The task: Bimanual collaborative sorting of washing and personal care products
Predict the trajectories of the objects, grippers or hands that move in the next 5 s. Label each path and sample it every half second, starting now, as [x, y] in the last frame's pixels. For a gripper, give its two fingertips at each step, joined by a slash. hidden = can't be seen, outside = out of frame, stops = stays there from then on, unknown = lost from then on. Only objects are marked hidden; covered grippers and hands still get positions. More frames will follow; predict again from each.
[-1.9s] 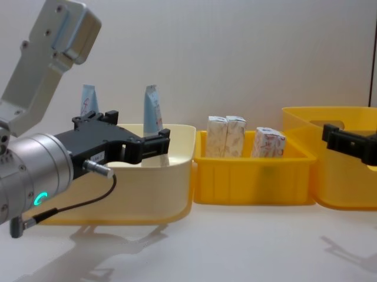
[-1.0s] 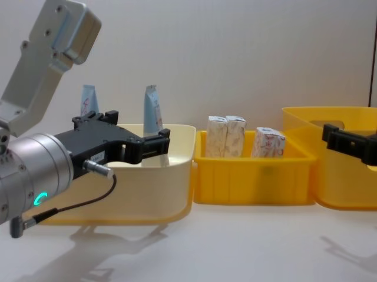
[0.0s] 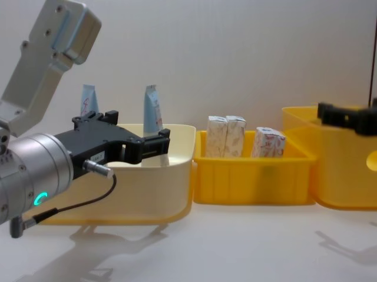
right gripper: [320, 113]/[376, 107] [306, 71]/[360, 69] [276, 84]/[330, 84] [248, 109]/[301, 108] [239, 119]/[291, 118] [236, 127]/[288, 126] [236, 133]/[287, 131] [236, 137]/[286, 135] [237, 140]/[285, 139] [248, 140]/[273, 140] [249, 135]/[273, 135]

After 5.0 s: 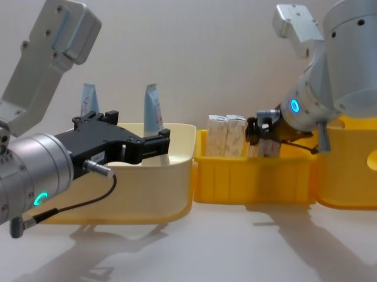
red-patterned white tissue pack: [263, 150] [258, 120] [282, 66] [338, 28] [376, 36] hidden hidden hidden hidden hidden hidden
left gripper: [114, 118]/[166, 141] [114, 118]/[166, 141] [114, 118]/[166, 141] [114, 118]/[166, 141] [114, 118]/[166, 141] [114, 118]/[166, 141] [115, 117]/[167, 140] [117, 117]/[169, 139] [120, 117]/[170, 137] [119, 116]/[168, 135] [118, 114]/[166, 132]
right gripper: [249, 135]/[273, 135] [247, 95]/[272, 95] [275, 36]/[299, 38] [324, 0]/[348, 0] outside outside outside outside [375, 60]/[376, 53] stops

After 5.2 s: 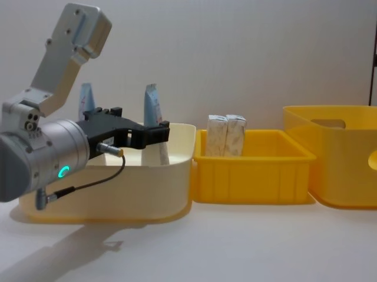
blue and white cleanser tube: [154, 139] [154, 139] [154, 139] [154, 139] [152, 139] [150, 138] [148, 138] [148, 134] [146, 114] [153, 49] [158, 3]
left gripper: [118, 114]/[166, 131] [128, 110]/[176, 126] [134, 109]/[180, 126] [135, 110]/[175, 125] [140, 113]/[166, 122] [144, 114]/[163, 121] [147, 115]/[161, 120] [148, 111]/[161, 115] [150, 89]/[163, 93] [156, 16]/[169, 21] [161, 0]/[173, 0]
right gripper: [375, 61]/[376, 53] [375, 61]/[376, 53] [375, 61]/[376, 53] [375, 61]/[376, 53] [375, 61]/[376, 53] [375, 61]/[376, 53] [375, 61]/[376, 53] [375, 61]/[376, 53] [375, 61]/[376, 53] [375, 61]/[376, 53] [362, 53]/[376, 45]

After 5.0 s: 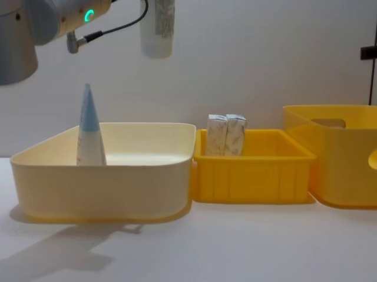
blue and white cleanser tube: [158, 3] [164, 0] [170, 0] [172, 0] [169, 0] [166, 0] [166, 0] stops
right gripper: [362, 53]/[376, 45] [336, 47]/[373, 37] [306, 42]/[352, 31] [266, 34]/[309, 21] [215, 31]/[253, 17] [172, 32]/[208, 18] [149, 33]/[184, 19] [139, 30]/[172, 18] [134, 28]/[158, 19] [133, 28]/[151, 21] [134, 27]/[152, 20]

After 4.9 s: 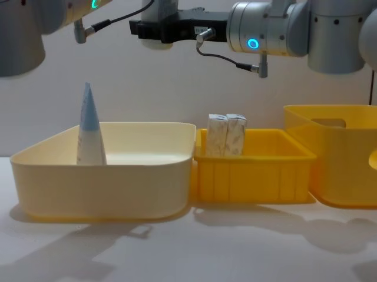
blue and white cleanser tube: [161, 0] [171, 0] [210, 0] [263, 0] [316, 0] [351, 4] [346, 24] [348, 35] [354, 41] [342, 66] [320, 103]
right gripper: [132, 28]/[150, 21] [142, 23]/[160, 16] [182, 16]/[200, 9] [236, 20]/[255, 14] [290, 24]/[310, 19] [326, 40]/[347, 35] [324, 62]/[346, 58] [327, 75]/[350, 71] [333, 80]/[357, 77] [335, 83]/[362, 81] [335, 85]/[367, 83]

